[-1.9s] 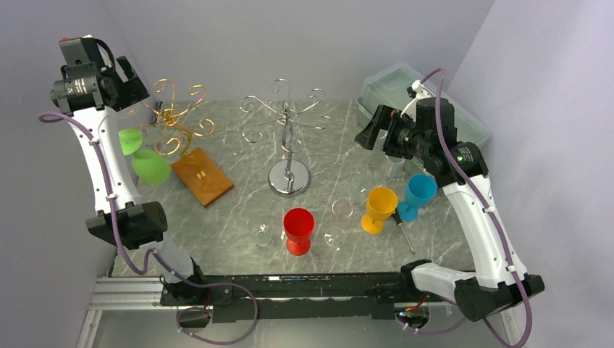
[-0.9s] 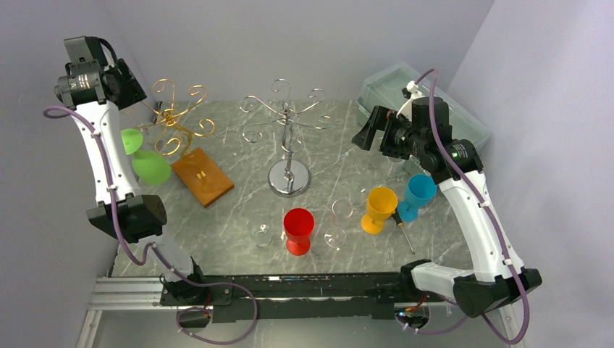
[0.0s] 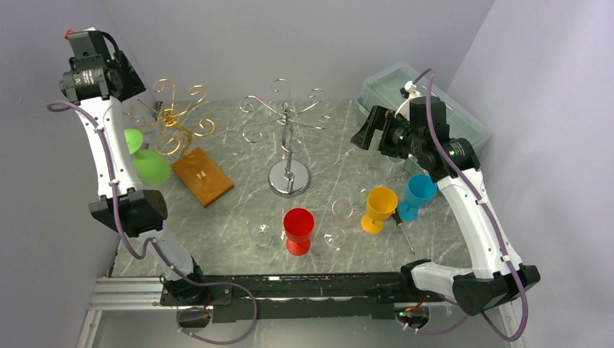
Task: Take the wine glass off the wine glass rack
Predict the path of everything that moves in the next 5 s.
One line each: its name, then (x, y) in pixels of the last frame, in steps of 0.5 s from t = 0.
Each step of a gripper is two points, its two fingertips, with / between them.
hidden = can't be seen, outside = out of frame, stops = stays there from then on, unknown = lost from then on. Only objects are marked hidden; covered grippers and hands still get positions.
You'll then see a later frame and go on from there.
clear wine glass: (147, 131) (152, 128) (153, 130) (151, 134) (148, 137) (143, 141) (136, 147) (130, 158) (136, 173) (155, 192) (184, 205)
robot's left gripper: (113, 101)/(137, 90) (124, 97)/(147, 87) (124, 99)/(149, 89) (124, 107)/(149, 97) (116, 110)/(142, 100) (107, 120)/(134, 110) (93, 130)/(119, 117) (86, 139)/(112, 124) (93, 163)/(119, 146) (118, 184)/(143, 167) (150, 190)/(174, 175)
robot's right gripper: (353, 139)/(379, 146) (353, 139)/(379, 146) (352, 140)/(378, 147) (350, 141)/(376, 147) (348, 143)/(374, 149) (345, 144)/(371, 150) (344, 145)/(369, 150) (338, 148)/(364, 152) (332, 153)/(358, 155) (325, 166)/(352, 165) (313, 176)/(341, 170)

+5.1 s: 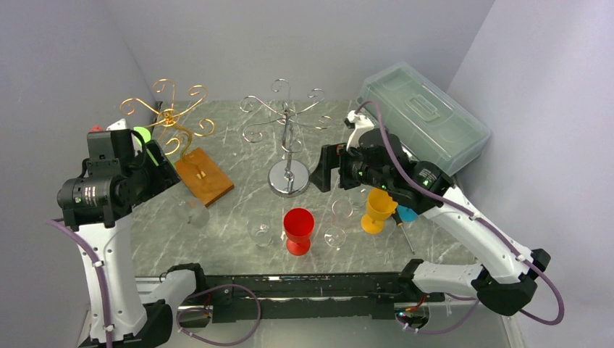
clear wine glass: (187, 207) (203, 209) (206, 209) (207, 209) (206, 209) (209, 212) (219, 214) (263, 155) (307, 97) (327, 70) (326, 74)
robot's left gripper: (154, 191)/(178, 177) (172, 188)/(197, 178) (178, 186)/(202, 176) (179, 187)/(203, 176) (181, 187)/(205, 177) (180, 186)/(204, 175) (180, 157)/(208, 144) (184, 116)/(210, 116) (203, 83)/(227, 90) (274, 85)/(299, 106) (288, 85)/(310, 102)
robot's right gripper: (310, 177)/(338, 171) (255, 198)/(280, 176) (209, 214)/(225, 191) (190, 206)/(205, 186) (187, 200)/(197, 187) (191, 194)/(192, 193) (202, 189)/(204, 188) (245, 120)/(247, 120) (310, 52)/(311, 52) (341, 34)/(342, 35) (337, 45)/(337, 46)

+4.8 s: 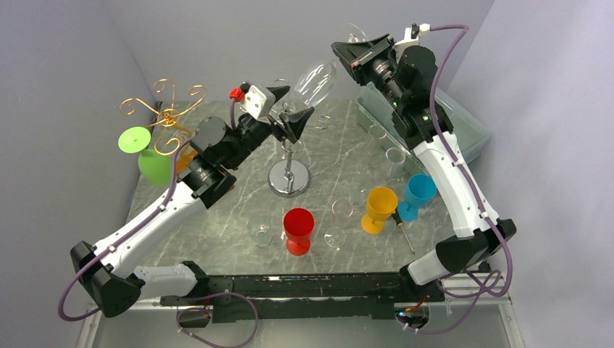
clear wine glass: (325, 74) (329, 74) (331, 76) (331, 76) (325, 75) (308, 72) (281, 74) (240, 112) (217, 157) (210, 170) (204, 183)
robot's left gripper: (289, 88)/(312, 107) (288, 82)/(304, 94) (299, 83)/(310, 91) (306, 84)/(306, 84) (306, 85)/(306, 85) (290, 78)/(290, 78) (244, 82)/(244, 82) (203, 124)/(203, 124) (184, 168)/(184, 168) (187, 181)/(187, 181) (200, 191)/(200, 191)
robot's right gripper: (335, 45)/(335, 46) (341, 43)/(341, 44) (342, 51)/(342, 52) (343, 51)/(343, 52) (341, 47)/(341, 57) (341, 52)/(342, 71) (351, 76)/(361, 94) (355, 96)/(376, 109) (349, 105)/(374, 115) (347, 110)/(372, 119) (344, 116)/(369, 123)

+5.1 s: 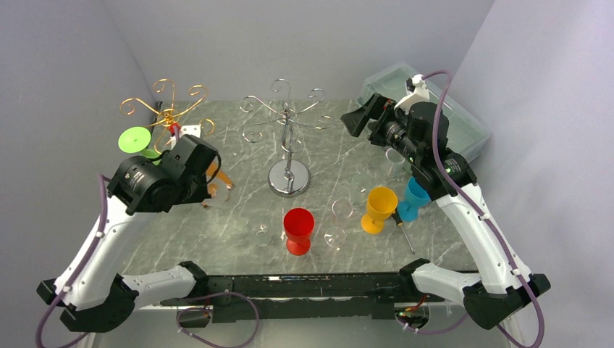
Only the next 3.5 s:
clear wine glass: (203, 185) (211, 204) (222, 215) stops
robot's left gripper: (198, 191)/(198, 191) (199, 200)/(199, 200) (206, 209)/(206, 209) (209, 211)/(209, 211) (204, 210)/(212, 209) (200, 200)/(215, 198) (205, 176)/(226, 173) (209, 139)/(238, 137)
robot's right gripper: (344, 116)/(369, 123) (342, 120)/(367, 126) (338, 126)/(362, 131) (336, 130)/(361, 135) (336, 130)/(360, 135) (336, 130)/(360, 135) (336, 127)/(361, 133) (338, 121)/(362, 127)

